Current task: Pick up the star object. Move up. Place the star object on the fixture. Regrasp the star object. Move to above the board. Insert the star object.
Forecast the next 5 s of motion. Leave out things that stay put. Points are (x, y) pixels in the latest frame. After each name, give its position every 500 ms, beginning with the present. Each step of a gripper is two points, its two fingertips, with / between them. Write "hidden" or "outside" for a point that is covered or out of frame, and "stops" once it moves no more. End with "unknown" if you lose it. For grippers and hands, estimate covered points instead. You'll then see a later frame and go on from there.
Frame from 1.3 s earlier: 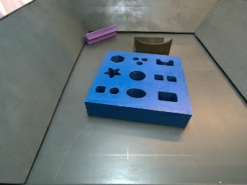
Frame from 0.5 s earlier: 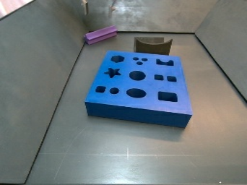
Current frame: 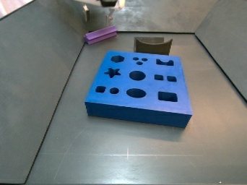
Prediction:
purple star-shaped peg: (101, 35) (101, 35) (101, 35) (101, 35) (101, 35) (101, 35) (100, 35) (100, 32) (101, 28) (101, 22) (100, 11)
gripper: (108, 26)/(90, 22) (105, 32)/(89, 26) (104, 38)/(91, 31) (105, 38)/(94, 31) (106, 37)/(94, 30) (107, 42)/(96, 35) (104, 40)/(99, 37) (104, 40)/(99, 36) (105, 37)/(100, 34) (104, 27)/(99, 24) (104, 17)/(99, 15)

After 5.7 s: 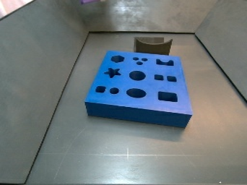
purple star-shaped peg: (98, 0) (103, 0) (113, 0) (128, 2) (140, 2) (149, 1) (156, 1) (157, 13) (157, 31) (157, 35) (156, 36)
gripper: outside outside (123, 0)/(112, 0) (137, 3)/(124, 4) (147, 5)/(135, 5) (157, 5)/(145, 6) (164, 5)/(152, 5) (161, 21)/(150, 21) (159, 40)/(149, 39) (160, 43)/(150, 43) (168, 35)/(145, 34)

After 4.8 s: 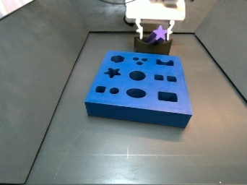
gripper: (167, 40)/(144, 40) (171, 25)/(146, 24) (177, 7)/(150, 4) outside outside outside outside outside outside outside (171, 20)/(145, 21)

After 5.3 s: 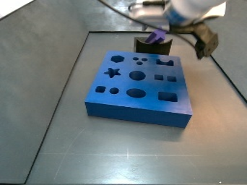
purple star-shaped peg: (156, 36) (156, 35) (158, 18) (158, 3) (147, 0) (135, 1) (129, 8) (123, 14) (118, 23) (117, 39) (118, 41)
gripper: (170, 31)/(145, 32) (163, 36)/(152, 37) (166, 15)/(153, 17) outside outside outside outside outside (128, 0)/outside (126, 27)/(110, 23) (128, 31)/(114, 27)

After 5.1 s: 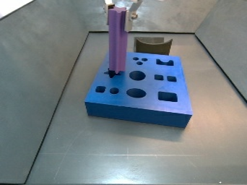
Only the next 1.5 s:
purple star-shaped peg: (118, 41) (115, 41) (112, 43) (108, 43)
gripper: (127, 30)/(114, 26) (124, 31)/(111, 27) (119, 33)/(107, 28) (119, 33)/(108, 28)

